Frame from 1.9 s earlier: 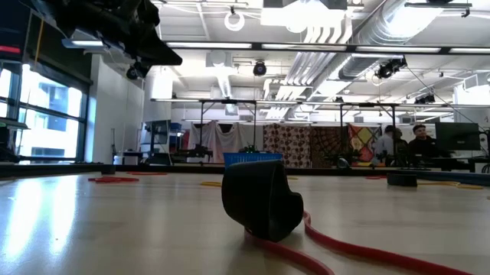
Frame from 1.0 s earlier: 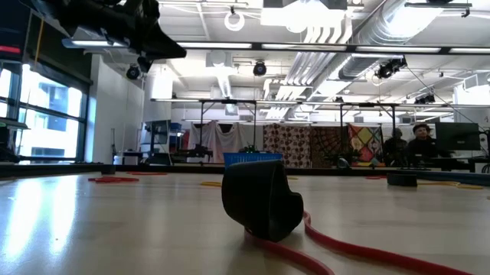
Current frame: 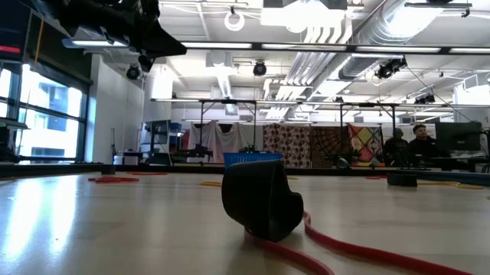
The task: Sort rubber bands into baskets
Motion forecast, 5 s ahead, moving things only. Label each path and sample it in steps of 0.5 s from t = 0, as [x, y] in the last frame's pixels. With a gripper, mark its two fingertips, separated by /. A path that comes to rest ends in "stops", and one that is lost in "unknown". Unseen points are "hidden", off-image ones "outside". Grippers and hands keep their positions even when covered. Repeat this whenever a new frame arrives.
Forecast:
robot's left gripper: [186, 51]/[186, 51] [189, 55]/[189, 55] [197, 48]/[197, 48] [197, 48]/[197, 48] [196, 41]/[196, 41] [195, 43]/[195, 43] [163, 56]/[163, 56] [124, 98]/[124, 98] [117, 117]/[117, 117] [110, 136]/[110, 134] [114, 149]/[113, 146]
robot's right gripper: outside outside [439, 84]/[439, 84] [370, 92]/[370, 92] [357, 85]/[357, 85] [365, 107]/[365, 107] [346, 114]/[346, 114] [322, 99]/[322, 99] [317, 94]/[317, 94] [315, 91]/[315, 91] [314, 91]/[314, 91]

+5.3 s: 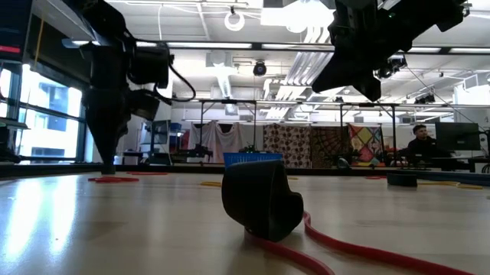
red rubber band: [113, 180] [113, 180] [114, 180] [127, 156] [79, 95] [9, 27] hidden hidden hidden hidden hidden
robot's left gripper: [108, 165]/[107, 163] [107, 182]/[103, 181] [106, 185]/[105, 185] [128, 140]/[128, 140] [114, 74]/[114, 74] outside outside outside outside outside [101, 56]/[100, 51]

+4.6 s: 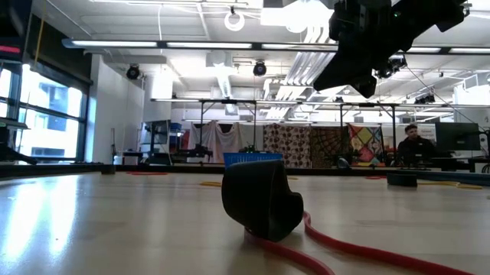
robot's left gripper: outside [119, 68]/[119, 67] [179, 103]/[179, 103] [187, 109]/[187, 109] [196, 106]/[196, 106] stops
robot's right gripper: [316, 89]/[316, 89] [316, 89]/[316, 89] [320, 103]/[320, 103] [392, 121]/[396, 122] [437, 160]/[442, 160] [434, 165]/[442, 165] [418, 164]/[427, 165] [414, 164]/[423, 165] [430, 188]/[440, 189] [397, 158]/[398, 158] [372, 100]/[372, 100]

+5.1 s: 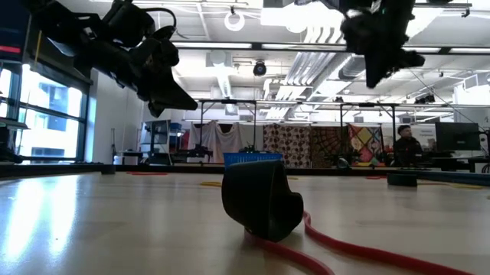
yellow rubber band: [449, 185] [449, 185] [449, 185] [449, 185] [449, 185] [449, 185] [449, 184] [448, 181] [447, 177] [452, 136] [461, 71]
robot's right gripper: [373, 88]/[373, 88] [396, 59]/[396, 59] [409, 46]/[409, 46] [455, 40]/[455, 40] [425, 108]/[425, 108] [438, 170]/[447, 169] [428, 172]/[439, 171] [427, 185]/[438, 184] [433, 183]/[434, 183] [421, 128]/[421, 128] [436, 31]/[436, 31]

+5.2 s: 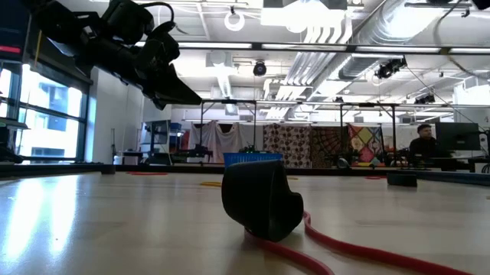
robot's right gripper: [469, 0]/[469, 0] outside outside outside outside outside outside outside outside outside outside

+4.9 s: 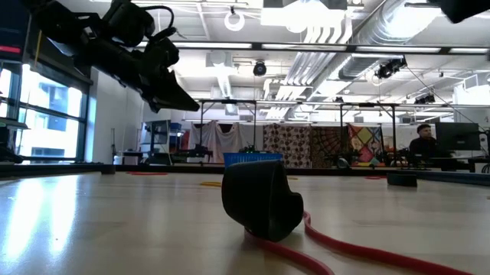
red rubber band: [147, 173] [147, 173] [147, 173] [147, 173] [147, 173] [147, 173] [148, 173] [151, 151] [141, 102] [113, 66] [49, 33]
robot's left gripper: [199, 109]/[199, 109] [196, 114]/[196, 114] [187, 124]/[187, 124] [153, 140]/[155, 140] [140, 154]/[147, 154] [143, 170]/[149, 171] [143, 177]/[143, 178] [154, 143]/[154, 143] [144, 82]/[144, 82] [115, 45]/[115, 45] outside
robot's right gripper: outside [408, 87]/[408, 87] [311, 89]/[312, 91] [306, 99]/[311, 105] [308, 101]/[311, 106] [308, 101]/[311, 107] [308, 101]/[312, 107] [307, 100]/[309, 105] [307, 99]/[307, 100] [306, 97]/[306, 97] [303, 95]/[303, 95]

